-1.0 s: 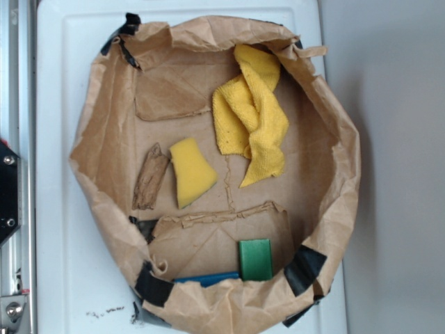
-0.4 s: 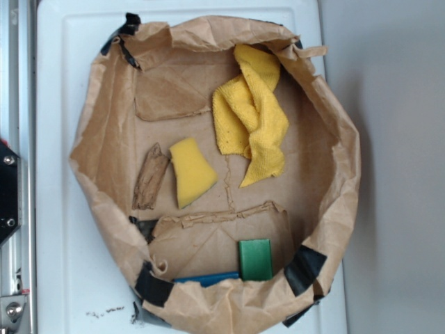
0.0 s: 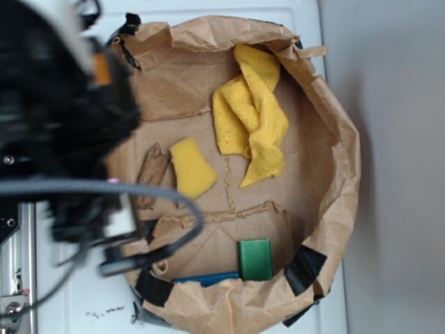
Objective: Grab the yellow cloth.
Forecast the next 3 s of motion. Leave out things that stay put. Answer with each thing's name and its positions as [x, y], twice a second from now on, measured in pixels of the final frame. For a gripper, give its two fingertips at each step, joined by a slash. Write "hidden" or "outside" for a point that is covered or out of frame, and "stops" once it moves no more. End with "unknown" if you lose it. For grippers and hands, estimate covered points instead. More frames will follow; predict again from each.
yellow cloth: [252, 115] [252, 115] [252, 115] [253, 116] [254, 117] [257, 121] [250, 130]
black gripper: [125, 212]/[115, 108] [198, 185]/[196, 94] [221, 182]/[217, 94] [265, 178]/[255, 96] [274, 177]/[263, 101] [274, 164]/[266, 122] [261, 151]/[258, 135]

